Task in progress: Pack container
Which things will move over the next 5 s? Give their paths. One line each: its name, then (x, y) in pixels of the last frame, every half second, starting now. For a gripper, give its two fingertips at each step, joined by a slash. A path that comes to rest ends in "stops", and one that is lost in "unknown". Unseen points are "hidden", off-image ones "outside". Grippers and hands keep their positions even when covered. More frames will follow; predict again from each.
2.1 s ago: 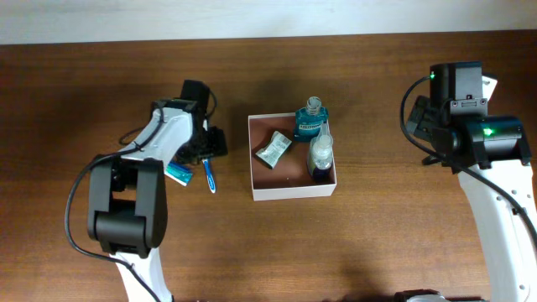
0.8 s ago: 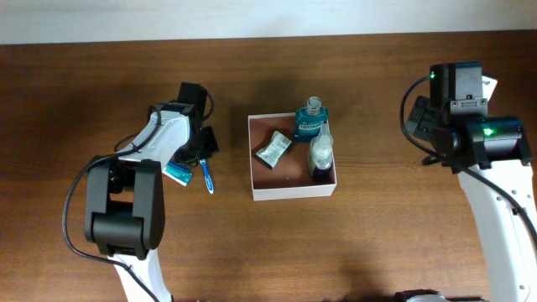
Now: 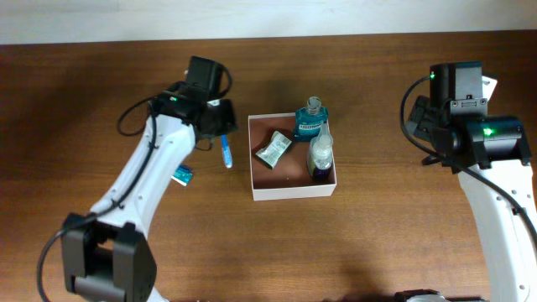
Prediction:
blue and white toothbrush: (223, 134) (246, 143) (270, 152) (284, 157) stops
robot's left gripper: (222, 122)/(226, 121) (286, 125)/(290, 126) (281, 141)/(285, 141) (253, 133)/(290, 138) (146, 154)/(182, 132) (155, 186)/(174, 164) (149, 181)/(162, 158) (155, 183)/(166, 159) (155, 190)/(166, 166) (153, 189)/(161, 172) (155, 169)/(163, 158)

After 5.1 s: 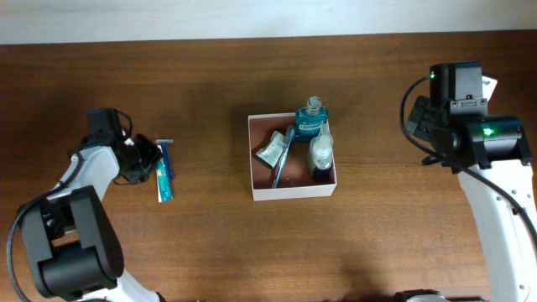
blue and white toothbrush: (284, 157) (284, 157) (284, 157) (284, 157) (284, 157) (284, 157) (284, 157) (286, 157) (299, 155) stops
teal and white toothpaste tube: (162, 175) (163, 175) (165, 175) (162, 178) (201, 146) (245, 132) (284, 139) (274, 161) (286, 164) stops
robot's left gripper: (154, 166)/(162, 155) (156, 167)/(166, 158) (159, 172)/(167, 166) (159, 171)/(164, 168) (162, 136)/(167, 133) (269, 111)/(273, 111) (281, 129)/(285, 130) (272, 132)/(290, 133) (187, 120)/(207, 114) (169, 155)/(192, 145) (157, 162)/(178, 150)

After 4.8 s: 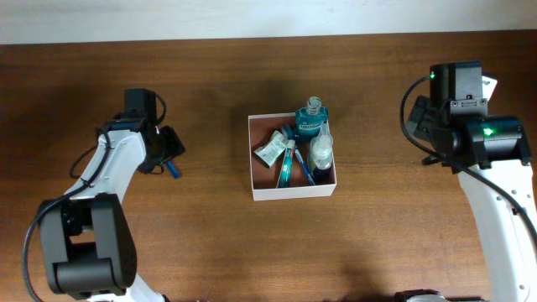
blue disposable razor: (164, 159) (164, 159) (164, 159) (164, 159) (190, 136) (245, 133) (279, 159) (262, 170) stops
robot's left gripper: (157, 162)/(178, 150) (163, 166)/(178, 157) (163, 165)/(173, 159) (165, 164)/(168, 162) (171, 138)/(174, 137) (256, 126)/(259, 125) (282, 152)/(286, 152) (258, 147)/(292, 147) (172, 145)/(209, 131) (148, 135)/(187, 119) (98, 144)/(160, 137)

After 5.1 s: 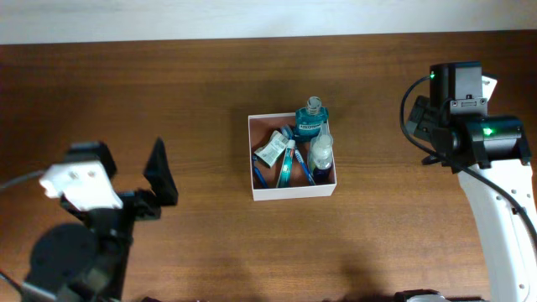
robot's left gripper: (99, 147)/(162, 142) (128, 151)/(178, 140) (114, 151)/(163, 137) (111, 189)/(162, 181) (120, 212)/(167, 202) (119, 209)/(164, 195) (123, 230)/(168, 215) (124, 243)/(169, 228) stops
robot's right gripper: (424, 117)/(473, 134) (424, 117)/(473, 134) (424, 117)/(473, 134) (424, 117)/(473, 134) (424, 117)/(473, 134) (424, 117)/(473, 134) (424, 117)/(473, 134) (423, 115)/(472, 133) (407, 37)/(450, 53) (411, 124)/(460, 126) (414, 162)/(462, 163)

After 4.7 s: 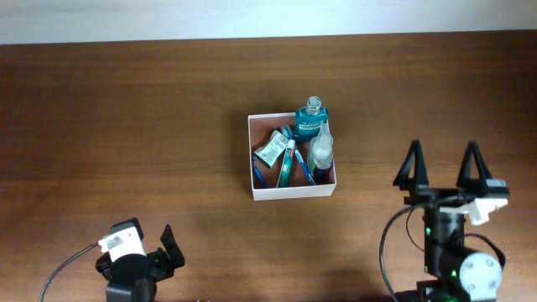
robot's left gripper: (124, 243)/(169, 228) (124, 243)/(169, 228) (124, 243)/(169, 228) (124, 243)/(169, 228) (124, 243)/(169, 228) (124, 244)/(169, 229) (125, 219)/(168, 204) (137, 190)/(176, 181) (142, 195)/(185, 189) (138, 191)/(186, 192) (129, 192)/(177, 191)
robot's right gripper: (414, 144)/(464, 146) (409, 171)/(457, 172) (393, 174)/(437, 177) (380, 184)/(424, 183) stops

